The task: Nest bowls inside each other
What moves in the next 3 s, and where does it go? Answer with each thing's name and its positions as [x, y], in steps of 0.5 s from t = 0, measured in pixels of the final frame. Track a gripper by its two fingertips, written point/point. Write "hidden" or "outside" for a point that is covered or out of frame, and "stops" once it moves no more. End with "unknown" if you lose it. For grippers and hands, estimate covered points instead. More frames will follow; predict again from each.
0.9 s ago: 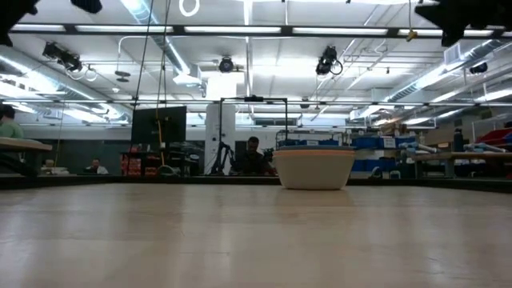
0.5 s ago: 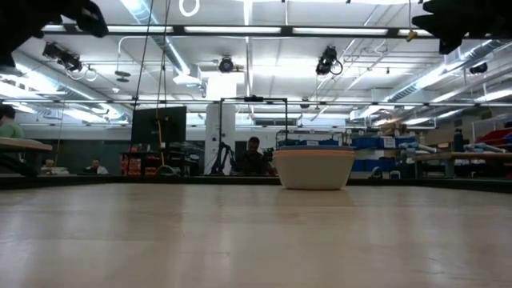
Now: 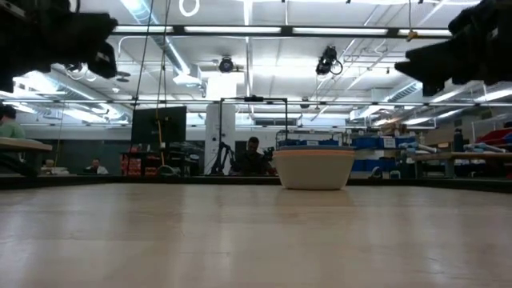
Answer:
robot's left gripper: [114, 19]/[107, 14] [118, 60]/[112, 57] stops
robot's right gripper: [406, 55]/[397, 64] [403, 75]/[394, 83] stops

